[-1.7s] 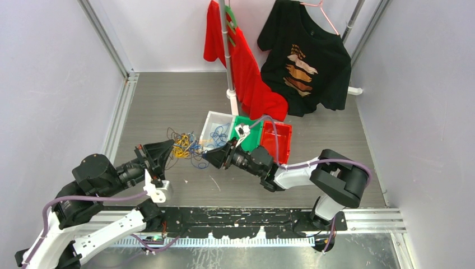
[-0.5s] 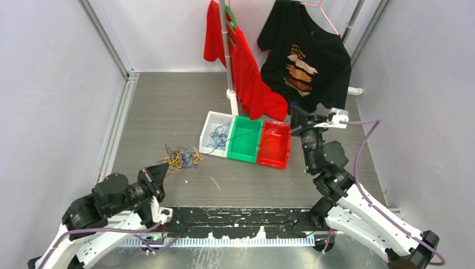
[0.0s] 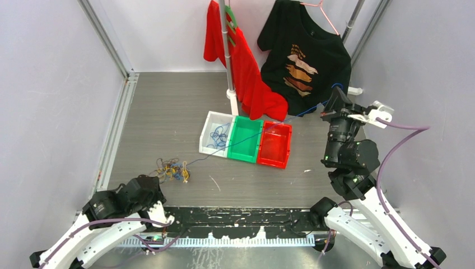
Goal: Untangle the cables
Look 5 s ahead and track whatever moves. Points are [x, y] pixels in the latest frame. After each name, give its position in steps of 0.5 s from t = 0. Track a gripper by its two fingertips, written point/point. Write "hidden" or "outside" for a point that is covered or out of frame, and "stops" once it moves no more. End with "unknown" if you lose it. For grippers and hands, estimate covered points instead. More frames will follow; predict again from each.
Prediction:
blue cable: [249, 137] [273, 129] [288, 123] [268, 120] [246, 107] [220, 101] [211, 121] [203, 141] [203, 134] [201, 121] [191, 106]
yellow cable: [174, 170] [229, 173] [273, 176] [268, 174] [254, 173] [230, 168] [214, 170] [198, 172] [201, 167] [202, 162] [199, 158]
brown cable: [168, 168] [223, 170] [266, 173] [261, 176] [250, 175] [232, 172] [215, 174] [199, 176] [202, 172] [203, 167] [202, 159]
blue cable: [178, 172] [233, 174] [277, 176] [273, 175] [257, 172] [232, 168] [216, 169] [199, 170] [202, 166] hidden [199, 153]
robot's left gripper: [157, 178]/[156, 179] [160, 172]/[153, 180] [170, 159]/[162, 181] [197, 117]/[212, 143] [228, 115]/[239, 133] [231, 120]/[238, 137] [221, 131]/[222, 131] [210, 121]/[211, 122] [207, 119]/[207, 120] [207, 111]/[208, 112] [193, 82]/[194, 83]
robot's right gripper: [336, 87]/[336, 87] [364, 67]/[364, 67] [290, 64]/[290, 64] [248, 42]/[248, 42] [226, 20]/[226, 20] [201, 18]/[201, 18] [219, 55]/[219, 55] [222, 127]/[233, 119] [205, 156]/[216, 142] [197, 153]/[206, 144] [193, 169]/[203, 159]

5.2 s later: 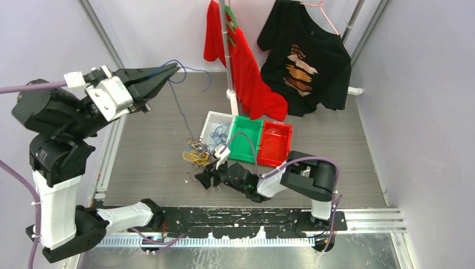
blue cable: [183, 99] [175, 100] [176, 105] [174, 106] [177, 106] [176, 102] [179, 100] [180, 97] [171, 85] [147, 47] [184, 85]
yellow cable: [197, 156] [188, 153] [182, 155] [177, 154] [185, 163] [183, 150] [187, 143] [193, 135] [212, 154] [221, 169] [226, 172]
brown cable: [200, 154] [195, 154] [191, 161] [184, 161] [190, 168] [188, 154] [189, 148] [193, 142] [208, 161] [216, 177] [223, 180]
blue cable: [199, 153] [186, 152] [180, 154] [175, 151] [184, 160] [183, 149] [189, 143] [195, 136] [214, 153] [224, 169] [229, 171]
robot's left gripper: [178, 64]/[179, 65] [165, 61]/[166, 62] [174, 69]/[175, 70] [171, 71]/[172, 72] [171, 65]/[172, 66] [174, 66]/[175, 68] [174, 67]/[175, 69] [174, 67]/[174, 69] [156, 39]/[158, 40] outside [165, 25]/[166, 26]
robot's right gripper: [196, 175]/[205, 166] [197, 172]/[211, 159] [190, 161]/[200, 149] [190, 156]/[190, 156] [198, 167]/[207, 158] [186, 158]/[195, 147] [187, 153]/[198, 143] [194, 140]/[194, 140] [215, 164]/[215, 164] [225, 179]/[225, 179] [228, 178]/[228, 178]

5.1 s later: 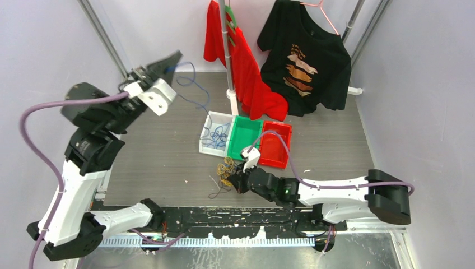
blue cable: [198, 102] [211, 117] [221, 129] [219, 131] [218, 133] [218, 135] stops
yellow cable: [226, 172] [233, 173] [238, 175] [238, 175] [239, 175] [240, 174] stops
brown cable: [225, 180] [231, 182] [235, 184] [235, 184] [235, 184] [237, 184] stops
blue cable: [230, 171] [237, 173] [242, 174] [242, 174] [242, 174] [243, 174] stops
robot's left gripper: [183, 50]/[184, 51] [218, 83]/[219, 84] [226, 77]/[226, 78] [223, 74]/[223, 75] [215, 98]/[216, 99] [214, 111]/[214, 112] [224, 119]/[224, 120] [215, 126]/[215, 126] [211, 111]/[221, 128] [216, 122]/[221, 136] [220, 134]/[221, 138]
robot's right gripper: [229, 177]/[229, 177] [238, 179]/[238, 179] [241, 180]/[241, 180] [241, 180]/[241, 180] [241, 180]/[241, 180] [242, 179]/[242, 179] stops

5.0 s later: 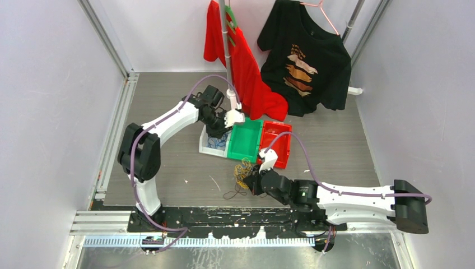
yellow cable: [243, 173] [242, 173] [238, 170] [217, 164] [204, 168] [207, 165] [204, 167] [199, 169] [194, 164] [187, 149] [169, 125]
brown cable: [240, 184] [239, 185] [235, 182] [215, 174] [202, 179] [207, 176] [205, 180] [200, 183] [196, 177] [194, 170] [191, 155]
blue cable: [246, 172] [246, 172] [241, 170] [220, 164] [208, 166] [210, 161] [206, 163] [201, 166] [198, 162] [189, 149] [165, 121]
robot's left gripper: [220, 134]/[221, 138] [217, 124]/[218, 129] [215, 103]/[222, 121] [202, 147]/[206, 163] [200, 154]/[201, 164] [196, 153]/[196, 154] [195, 146]/[195, 147] [194, 153]/[194, 154] [193, 152]/[193, 153] [177, 127]/[177, 128] [141, 90]/[142, 91]
robot's right gripper: [245, 179]/[245, 179] [244, 179]/[244, 179] [240, 176]/[240, 176] [219, 169]/[219, 169] [205, 171]/[205, 171] [213, 166]/[213, 166] [217, 166]/[226, 161] [201, 155]/[209, 150] [201, 152]/[202, 152] [227, 157]/[227, 157] [242, 169]/[242, 169]

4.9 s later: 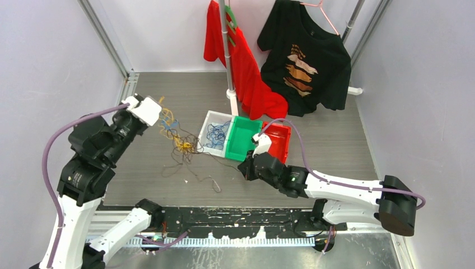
yellow cable: [174, 130] [157, 111] [166, 121] [180, 136] [172, 158] stops
brown cable: [191, 158] [190, 150] [205, 148] [222, 147] [223, 154] [230, 155] [241, 153] [248, 152] [219, 158] [210, 158] [202, 158]
blue cable: [171, 127] [151, 104] [156, 117] [166, 135] [160, 156] [158, 161] [151, 165] [149, 162] [152, 155] stops
robot's left gripper: [149, 98]/[149, 98] [123, 73]/[125, 73] [131, 84]/[132, 85] [145, 121]/[146, 121] [136, 147]/[137, 147] [139, 154]/[139, 155] [134, 155]/[135, 156] [131, 152]/[132, 153] [128, 124]/[141, 143] [171, 116]/[180, 142] [208, 133]/[212, 160]
robot's right gripper: [239, 166]/[239, 166] [249, 183]/[249, 183] [248, 173]/[249, 173] [297, 134]/[297, 134] [346, 115]/[346, 116] [385, 104]/[386, 104] [431, 98]/[431, 98] outside [360, 74]/[360, 74] [222, 84]/[222, 84] [217, 66]/[217, 66]

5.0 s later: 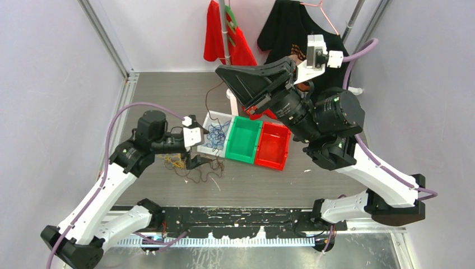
brown cable: [202, 158] [201, 159] [199, 156] [194, 156] [191, 157] [190, 152] [189, 147] [185, 143] [178, 140] [172, 138] [180, 143]
blue cable: [156, 156] [156, 156] [156, 156] [158, 156] [161, 157] [162, 158] stops
robot's left gripper: [209, 133]/[212, 159] [214, 146]/[214, 148] [208, 132]/[209, 133] [191, 111]/[191, 112] [181, 109]/[181, 110] [184, 115]/[184, 116] [179, 107]/[180, 108] [164, 90]/[165, 91] [136, 65]/[137, 66] [150, 82]/[151, 83] [159, 94]/[160, 95]
robot's right gripper: [217, 66]/[217, 66] [211, 67]/[211, 67] [221, 89]/[221, 89] [221, 142]/[235, 123] [209, 141]/[224, 123] [183, 135]/[193, 115] [175, 132]/[181, 121] [182, 145]/[188, 139] [186, 152]/[187, 152] [185, 143]/[195, 130] [194, 150]/[200, 130]

